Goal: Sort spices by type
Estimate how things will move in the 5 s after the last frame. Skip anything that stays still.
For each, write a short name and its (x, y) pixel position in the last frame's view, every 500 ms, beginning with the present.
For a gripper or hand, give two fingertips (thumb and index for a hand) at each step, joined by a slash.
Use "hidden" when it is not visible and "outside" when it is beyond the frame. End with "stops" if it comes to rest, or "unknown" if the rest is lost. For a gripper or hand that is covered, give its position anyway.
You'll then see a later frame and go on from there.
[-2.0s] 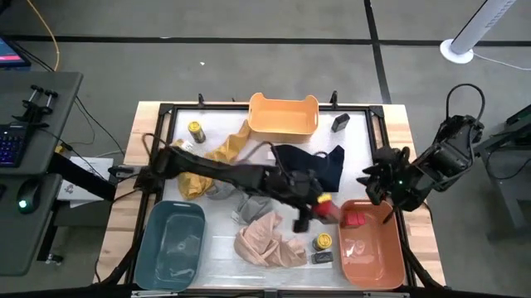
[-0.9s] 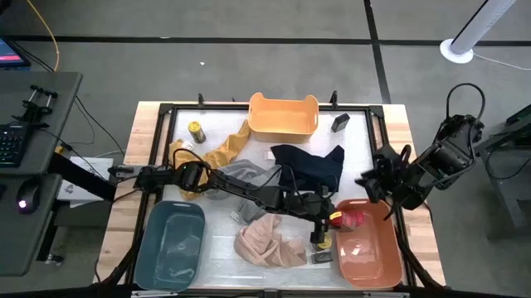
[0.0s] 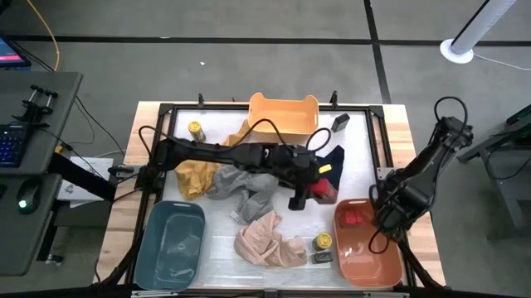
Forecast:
red spice box: (324, 191) (322, 200) (321, 208) (320, 213) (318, 213) (322, 212) (331, 210) (337, 213) (338, 220) stops
red spice box: (352, 219) (351, 218) (349, 218) (347, 218) (345, 217) (343, 217) stops
salmon plastic bin: (368, 243) (366, 242) (364, 242) (361, 241) (359, 241) (356, 240) stops
robot's left gripper: (324, 185)/(321, 197) (322, 208)/(319, 220) (322, 206)/(319, 218) (321, 206)/(317, 218) (320, 206)/(317, 218) (321, 206)/(317, 217) (330, 204)/(327, 216) (339, 209)/(338, 221) (336, 215)/(334, 226) (334, 219)/(331, 230) (333, 218)/(330, 230)
robot's right gripper: (407, 225)/(408, 225) (402, 236)/(402, 236) (397, 242)/(397, 242) (393, 238)/(393, 238) (390, 237)/(390, 237) (384, 235)/(384, 235) (391, 229)/(391, 229) (394, 216)/(394, 216) (376, 215)/(376, 215) (355, 227)/(355, 227) (343, 231)/(343, 231)

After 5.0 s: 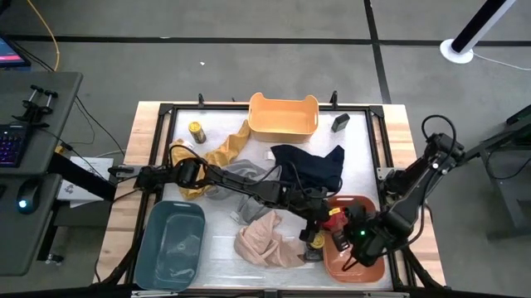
robot's left gripper: (333, 218)/(330, 230) (333, 218)/(330, 230) (333, 217)/(329, 230) (332, 215)/(326, 232) (322, 197)/(316, 215) (305, 191)/(301, 207) (291, 159)/(290, 179) (257, 154)/(263, 170) (257, 153)/(262, 171) (253, 164)/(254, 182) (237, 169)/(239, 188)
robot's right gripper: (343, 231)/(343, 231) (344, 227)/(344, 227) (336, 233)/(336, 233) (337, 232)/(337, 232) (344, 227)/(344, 227) (320, 221)/(320, 221) (320, 221)/(320, 221) (318, 220)/(318, 220) (322, 222)/(322, 222) (308, 219)/(308, 219) (310, 242)/(309, 227)

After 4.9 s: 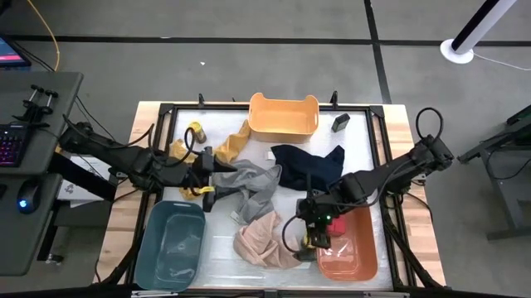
yellow-lidded spice jar: (309, 242) (309, 242) (309, 242) hidden hidden hidden hidden hidden hidden hidden (302, 114)
robot's left gripper: (238, 169)/(240, 188) (236, 166)/(239, 184) (236, 164)/(239, 183) (235, 164)/(239, 183) (235, 164)/(239, 182) (235, 164)/(239, 182) (235, 164)/(239, 182) (234, 158)/(239, 177) (235, 145)/(241, 163) (233, 138)/(241, 154) (228, 111)/(240, 122)
robot's right gripper: (307, 236)/(307, 225) (311, 253)/(308, 229) (310, 249)/(307, 227) (310, 246)/(307, 227) (306, 239)/(304, 220) (308, 235)/(308, 216) (304, 236)/(304, 218) (303, 228)/(303, 215) (294, 153)/(298, 141) (304, 104)/(312, 97) (299, 118)/(306, 111)

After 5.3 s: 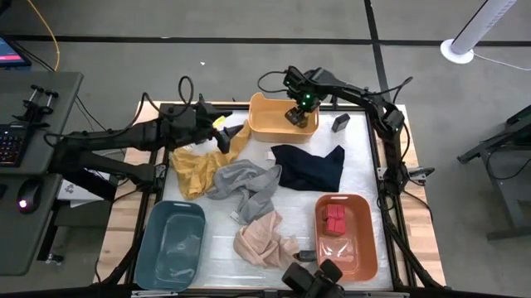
robot's left gripper: (233, 112)/(243, 125) (234, 111)/(243, 125) (234, 111)/(243, 124) (234, 111)/(243, 124) (234, 111)/(243, 124) (234, 111)/(243, 124) (234, 112)/(243, 125) (202, 106)/(215, 114) (186, 114)/(200, 121) (188, 125)/(201, 130) (188, 124)/(201, 129)
robot's right gripper: (298, 118)/(306, 112) (298, 121)/(307, 113) (302, 122)/(310, 113) (308, 123)/(313, 112) (309, 126)/(308, 113) (311, 124)/(310, 111) (319, 124)/(316, 108) (304, 113)/(307, 96) (286, 112)/(290, 97) (283, 121)/(285, 104) (283, 120)/(286, 105)

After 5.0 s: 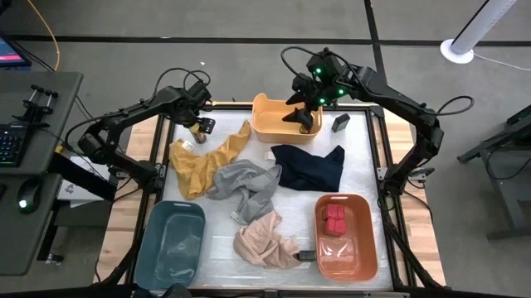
yellow-lidded spice jar: (197, 132) (197, 132) (197, 132) (231, 111) (250, 108) (258, 117) (262, 121) stops
hand on the left: outside outside outside outside outside (235, 296)/(224, 286) (232, 296)/(221, 285) (227, 296)/(216, 283) (223, 296)/(212, 281) outside outside
robot's left gripper: (188, 124)/(201, 129) (189, 126)/(203, 131) (191, 127)/(200, 131) (222, 94)/(230, 100) (262, 102)/(267, 110) (261, 109)/(263, 118) (253, 116)/(254, 125) (253, 116)/(255, 128) (251, 110)/(253, 122) (232, 89)/(236, 96) (224, 123)/(224, 123)
robot's right gripper: (283, 120)/(286, 105) (282, 120)/(286, 106) (282, 120)/(286, 106) (275, 111)/(280, 96) (270, 102)/(276, 88) (268, 104)/(275, 89) (265, 108)/(273, 93) (265, 109)/(272, 95) (265, 110)/(272, 95) (273, 104)/(283, 87) (264, 110)/(265, 108)

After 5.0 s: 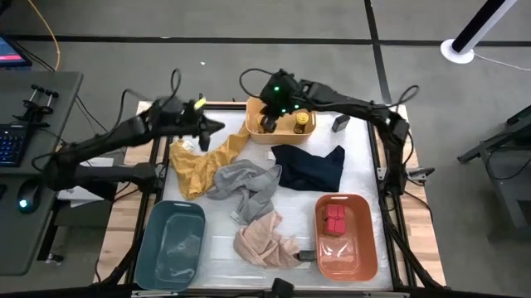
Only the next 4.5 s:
yellow-lidded spice jar: (264, 124) (264, 124) (264, 124) (268, 124) (282, 124) (290, 123) (290, 123) hidden (290, 123) (290, 123)
robot's left gripper: (224, 125)/(224, 125) (220, 132)/(220, 132) (220, 132)/(220, 132) (220, 132)/(220, 132) (219, 130)/(219, 130) (219, 129)/(219, 129) (219, 128)/(219, 128) (223, 137)/(223, 137) (225, 142)/(225, 142) (223, 138)/(223, 138)
robot's right gripper: (261, 111)/(262, 110) (252, 117)/(252, 117) (251, 118)/(251, 118) (261, 119)/(261, 119) (276, 114)/(276, 114) (282, 110)/(282, 110) (276, 98)/(276, 98) (270, 139)/(270, 139) (304, 130)/(304, 130) (352, 111)/(352, 111)

